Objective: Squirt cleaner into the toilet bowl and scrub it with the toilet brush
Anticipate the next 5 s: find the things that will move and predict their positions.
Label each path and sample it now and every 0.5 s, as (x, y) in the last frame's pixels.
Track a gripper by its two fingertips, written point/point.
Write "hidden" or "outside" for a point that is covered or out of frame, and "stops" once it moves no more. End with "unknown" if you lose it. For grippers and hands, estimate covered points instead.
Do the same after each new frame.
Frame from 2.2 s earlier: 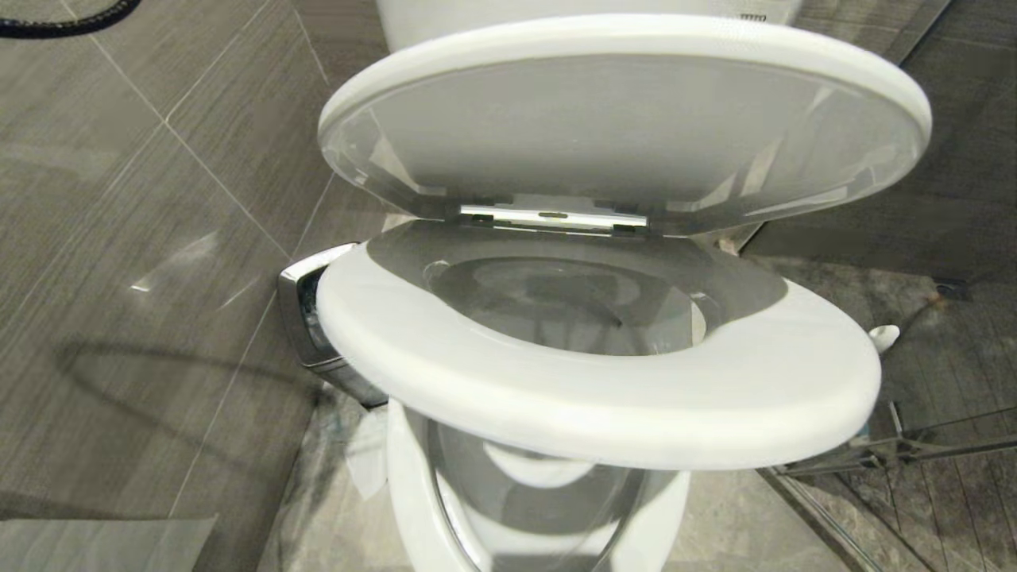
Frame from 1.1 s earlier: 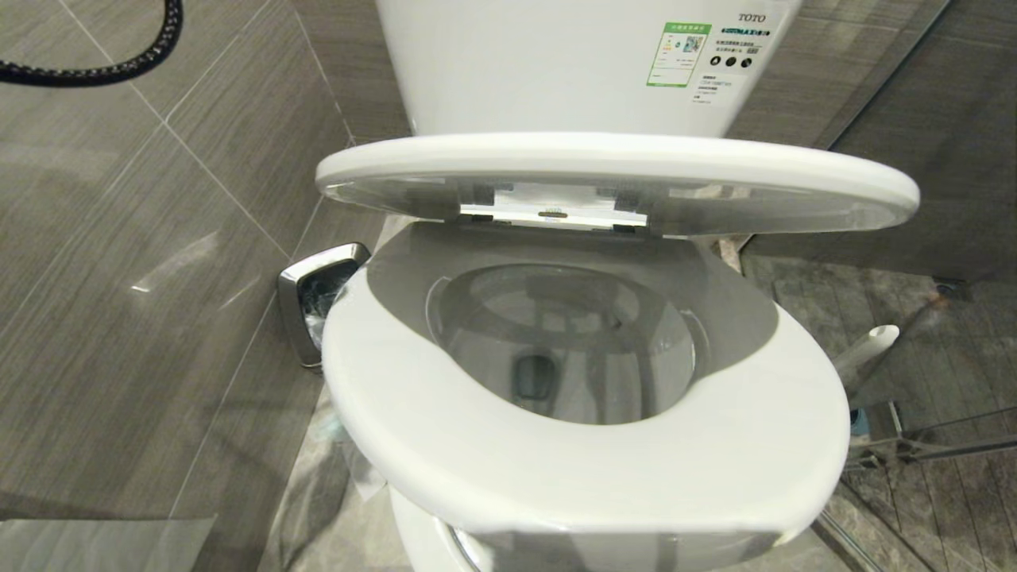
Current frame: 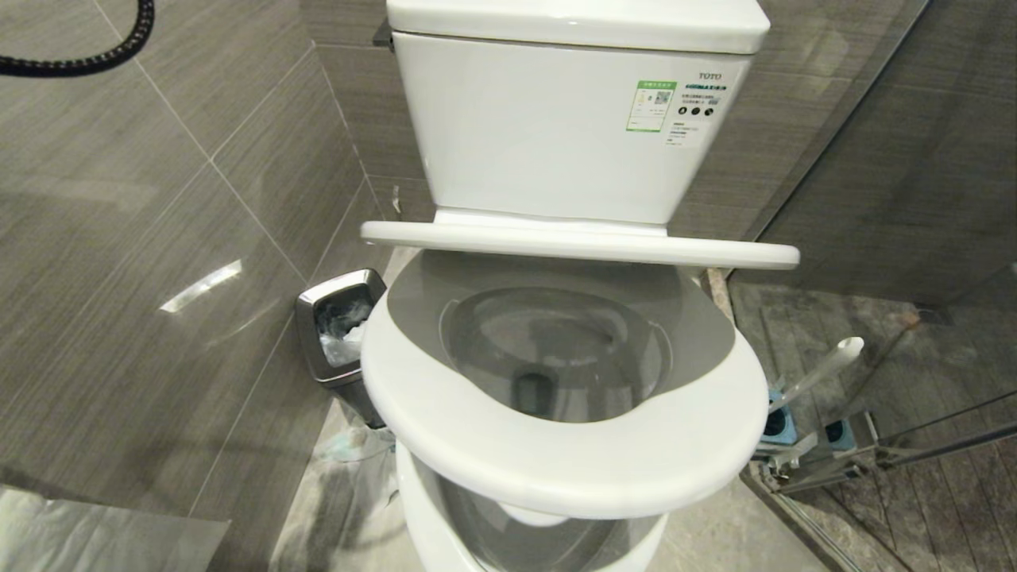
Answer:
white toilet lid: (577, 245) (562, 267) (553, 284) (553, 292) (553, 299) (552, 306) (550, 312) (548, 333) (547, 356) (545, 382) (543, 408)
white toilet seat ring: (564, 383) (554, 372) (548, 372) (548, 378) (548, 384) (548, 387) (547, 390) (546, 394) (545, 398) hidden hidden
robot's left gripper: outside outside outside outside (414, 41)/(417, 44) (449, 151)/(451, 154) (465, 243)/(465, 246) (499, 292)/(499, 294) (494, 345)/(494, 348) (490, 422)/(490, 425) (506, 463)/(506, 465)

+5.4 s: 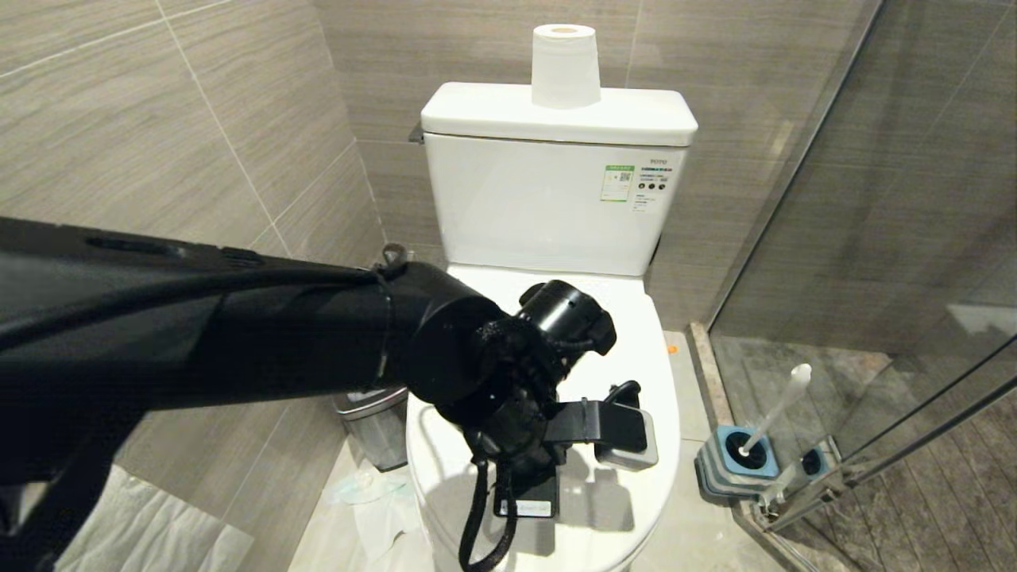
robot's left gripper: (553, 471)/(553, 474) (569, 505)/(569, 507) (597, 516)/(597, 519) (597, 521)/(597, 524) (619, 479)/(619, 481) (611, 320)/(612, 322) (339, 25)/(342, 28) outside outside outside outside

